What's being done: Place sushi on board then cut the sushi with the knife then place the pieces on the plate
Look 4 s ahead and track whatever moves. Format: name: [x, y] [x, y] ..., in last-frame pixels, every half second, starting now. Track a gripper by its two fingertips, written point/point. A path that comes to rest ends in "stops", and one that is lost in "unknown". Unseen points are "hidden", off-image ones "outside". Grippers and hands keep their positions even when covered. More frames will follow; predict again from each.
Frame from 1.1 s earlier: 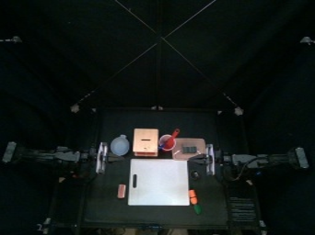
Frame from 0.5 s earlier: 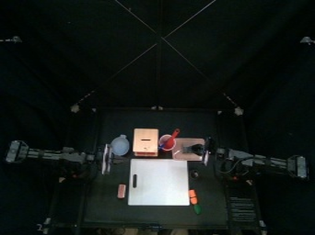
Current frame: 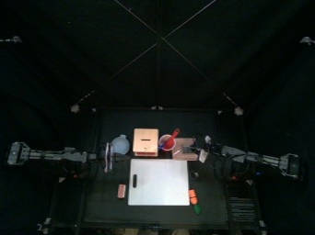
dark green toy sushi roll: [190, 150] [190, 150] [190, 150] [189, 150] [188, 151] [185, 154] [179, 164] [173, 171] [169, 176]
robot's right gripper: [188, 150]/[189, 147] [187, 154]/[189, 144] [185, 155]/[188, 145] [185, 155]/[187, 145] [185, 154]/[187, 147] [182, 157]/[185, 151] [177, 167]/[180, 161] [170, 174]/[174, 169] [166, 179]/[170, 174]

